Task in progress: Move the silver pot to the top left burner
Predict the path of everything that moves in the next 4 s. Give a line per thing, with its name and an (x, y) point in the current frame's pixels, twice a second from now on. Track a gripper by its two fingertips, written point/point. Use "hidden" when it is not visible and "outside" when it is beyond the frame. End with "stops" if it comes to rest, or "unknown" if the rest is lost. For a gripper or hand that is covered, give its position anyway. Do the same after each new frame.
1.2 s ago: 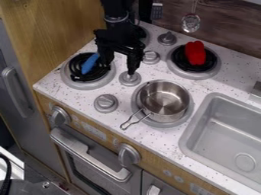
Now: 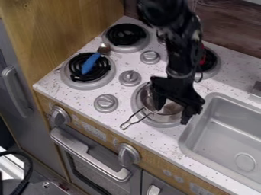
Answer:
silver pot: (162, 102) (159, 101) (157, 100) (154, 93) (146, 64) (139, 35) (130, 26) (121, 31) (119, 34)
black robot gripper: (158, 110)/(184, 124) (164, 110)/(182, 120) (169, 110)/(180, 116) (172, 104)/(176, 107) (163, 74)/(167, 77) (154, 45)/(157, 47) (143, 37)/(146, 39) (133, 39)/(137, 41) (120, 32)/(139, 37)

